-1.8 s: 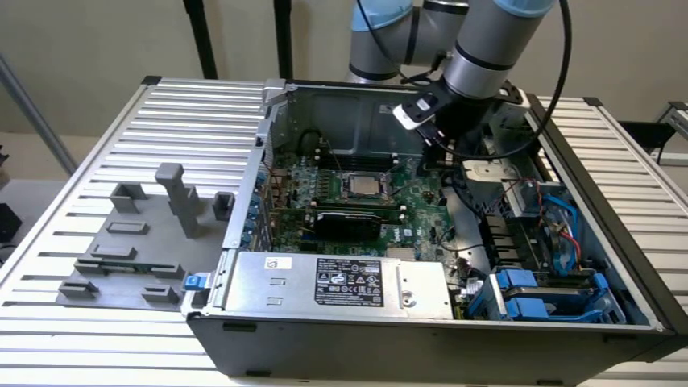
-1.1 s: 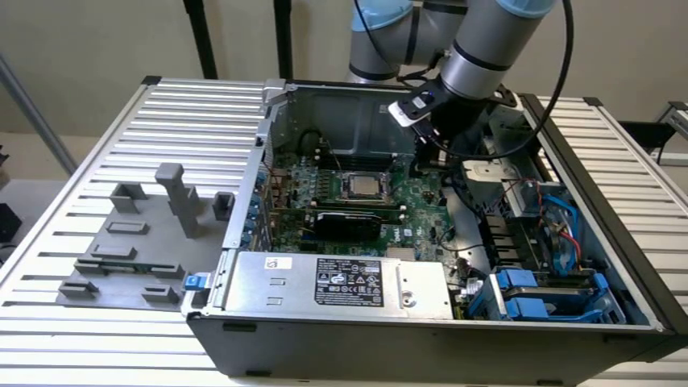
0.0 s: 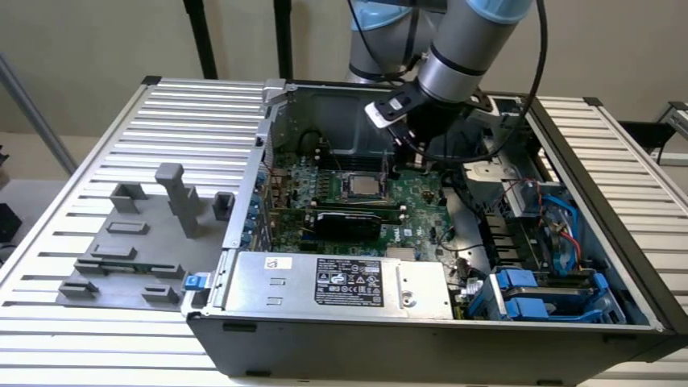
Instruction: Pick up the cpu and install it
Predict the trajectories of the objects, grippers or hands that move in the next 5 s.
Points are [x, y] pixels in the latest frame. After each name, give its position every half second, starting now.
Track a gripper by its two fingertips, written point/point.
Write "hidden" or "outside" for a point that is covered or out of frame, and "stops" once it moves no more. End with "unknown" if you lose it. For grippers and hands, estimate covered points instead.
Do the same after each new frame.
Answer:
metal CPU socket cover: [383, 173] [372, 182] [367, 186] stops
gripper: [394, 176]/[394, 176] [381, 177]/[381, 177] [369, 178]/[369, 178] [355, 179]/[355, 179] [346, 179]/[346, 179] [345, 180]/[345, 179] [345, 183]/[345, 183] [345, 185]/[345, 184] [345, 182]/[345, 181] [342, 181]/[342, 180] [332, 182]/[332, 181]

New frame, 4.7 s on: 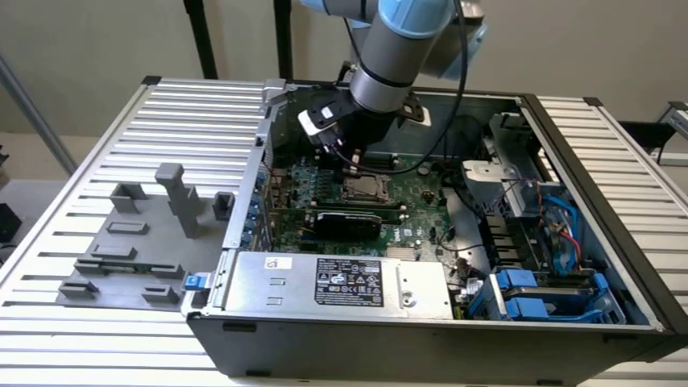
gripper: [338, 181]/[338, 181] [328, 182]/[328, 182] [326, 182]/[326, 182] [326, 182]/[326, 182] [326, 182]/[326, 182] [325, 183]/[325, 183] [322, 183]/[322, 183] [319, 179]/[319, 178] [317, 174]/[317, 174] [316, 171]/[316, 171] [316, 168]/[316, 168]

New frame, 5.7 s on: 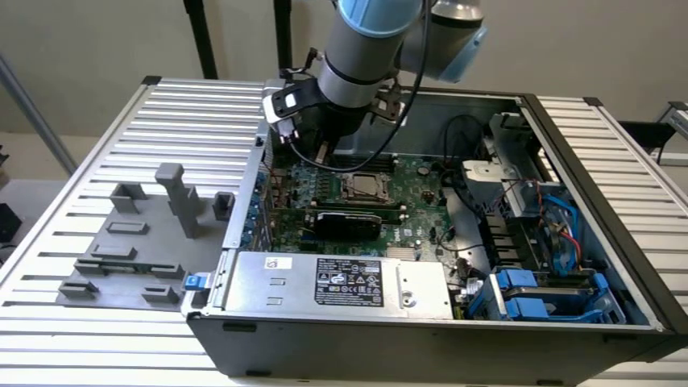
gripper: [317, 165]/[317, 164] [318, 164]/[318, 163] [317, 162]/[317, 162] [313, 160]/[313, 160] [313, 158]/[313, 158] [313, 155]/[314, 155] [314, 151]/[314, 151] [316, 147]/[316, 147] [319, 145]/[319, 144] [321, 143]/[321, 143] [326, 142]/[326, 142]

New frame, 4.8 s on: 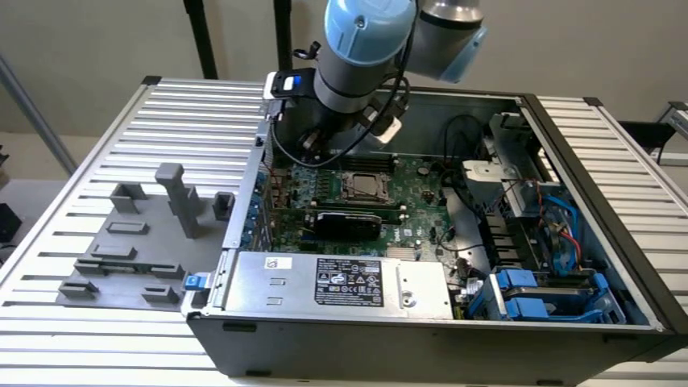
gripper: [323, 142]/[323, 142] [334, 141]/[334, 141] [346, 140]/[346, 140] [354, 141]/[354, 141] [354, 144]/[354, 144] [353, 148]/[353, 148] [349, 151]/[349, 151] [346, 154]/[346, 154] [344, 157]/[345, 157] stops

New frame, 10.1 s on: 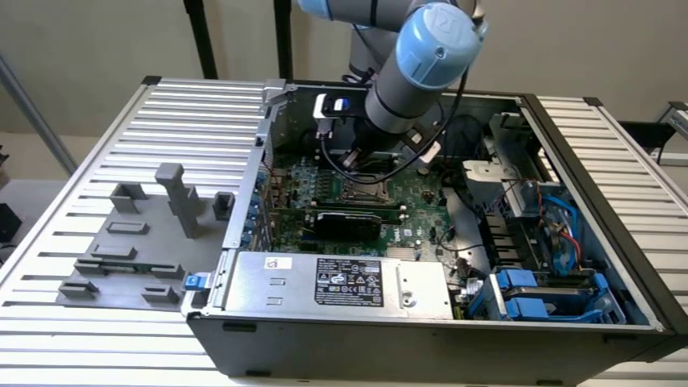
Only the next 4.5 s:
gripper: [353, 164]/[353, 163] [355, 164]/[355, 164] [358, 164]/[358, 164] stops

